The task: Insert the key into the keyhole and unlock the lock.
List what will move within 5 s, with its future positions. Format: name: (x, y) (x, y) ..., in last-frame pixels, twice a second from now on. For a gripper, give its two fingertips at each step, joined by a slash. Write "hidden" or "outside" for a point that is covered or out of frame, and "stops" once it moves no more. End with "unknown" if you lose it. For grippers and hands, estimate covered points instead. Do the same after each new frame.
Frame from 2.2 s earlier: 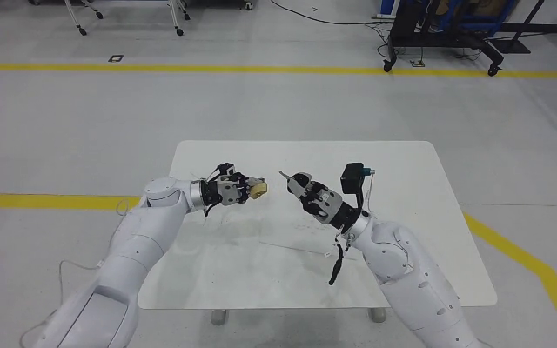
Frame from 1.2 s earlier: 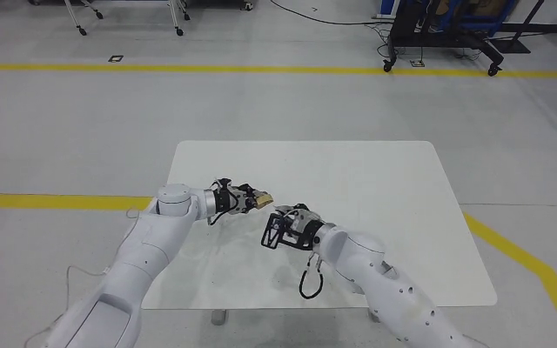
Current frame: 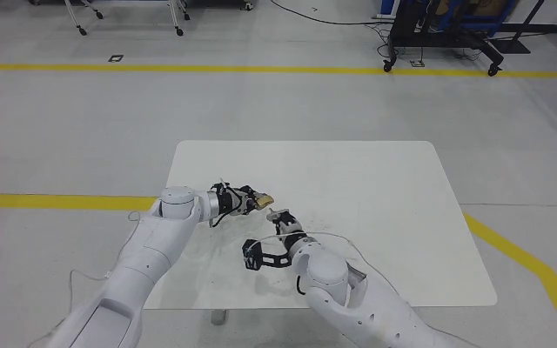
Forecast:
brass padlock: (263, 200) (263, 201) (264, 202) (265, 203) (267, 205) (269, 208) (271, 209) (273, 210) stops
small silver key: (272, 212) (270, 211) (270, 211) (271, 212) (277, 213) (283, 215) (283, 217) (283, 219) stops
robot's left gripper: (268, 196)/(268, 196) (268, 198)/(269, 197) (268, 198)/(268, 198) (269, 199)/(269, 199) (269, 200)/(269, 199) (274, 205)/(274, 204) (279, 209)/(280, 208) stops
robot's right gripper: (274, 213)/(274, 213) (275, 212)/(275, 211) (272, 212)/(272, 211) (267, 212)/(267, 212) (271, 211)/(271, 211) (280, 216)/(280, 215) (278, 226)/(277, 226) stops

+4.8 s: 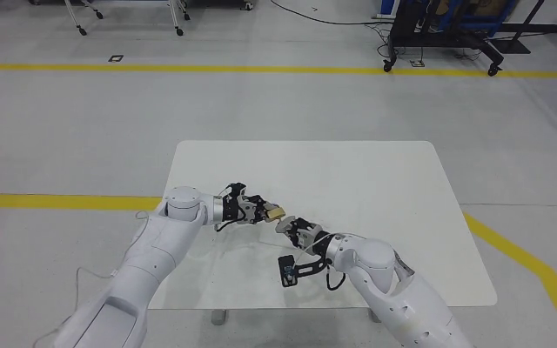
brass padlock: (274, 211) (275, 213) (274, 214) (275, 214) (273, 215) (273, 215) (273, 215) (274, 214) (274, 213) (273, 206) (270, 191)
small silver key: (280, 222) (281, 223) (280, 223) (280, 223) (278, 224) (278, 223) (278, 223) (279, 222) (279, 221) (278, 214) (275, 201)
robot's left gripper: (281, 209)/(281, 209) (281, 210)/(281, 210) (281, 211)/(281, 211) (281, 211)/(281, 211) (281, 212)/(281, 211) (281, 212)/(281, 212) (281, 212)/(281, 212) (281, 211)/(281, 211) (280, 210)/(280, 210) (280, 209)/(280, 209) (278, 183)/(278, 183)
robot's right gripper: (279, 224)/(279, 223) (277, 225)/(277, 224) (276, 227)/(276, 227) (277, 227)/(277, 227) (276, 227)/(275, 227) (275, 225)/(275, 224) (275, 226)/(274, 220) (277, 225)/(277, 221) (281, 225)/(280, 222) (280, 221)/(280, 221) (283, 239)/(282, 202)

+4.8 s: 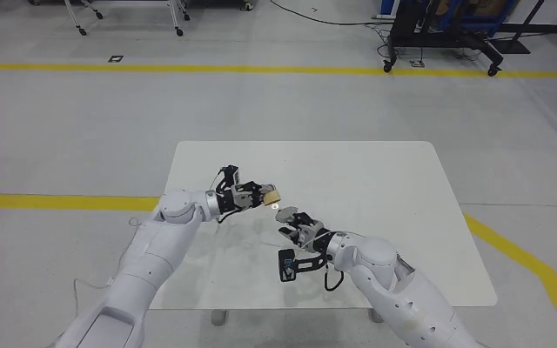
brass padlock: (271, 195) (270, 186) (272, 187) (272, 188) (272, 189) (273, 191) (274, 193) (275, 195) (274, 194) (272, 196) (280, 211)
small silver key: (275, 204) (275, 199) (276, 200) (277, 202) (277, 202) (278, 203) (281, 205) (284, 208) (282, 207) (274, 211) (282, 224)
robot's left gripper: (277, 188)/(277, 187) (275, 176)/(275, 175) (277, 177)/(277, 177) (278, 179)/(278, 179) (278, 180)/(278, 180) (279, 181)/(279, 181) (281, 185)/(281, 184) (280, 185)/(280, 185) (279, 183)/(279, 183) (279, 183)/(279, 183) (288, 202)/(288, 201)
robot's right gripper: (280, 231)/(280, 209) (278, 233)/(301, 188) (274, 211)/(281, 201) (272, 210)/(278, 202) (270, 212)/(277, 200) (275, 204)/(277, 202) (279, 204)/(280, 204) (283, 208)/(283, 207) (280, 209)/(281, 208) (285, 224)/(300, 200) (304, 235)/(340, 191)

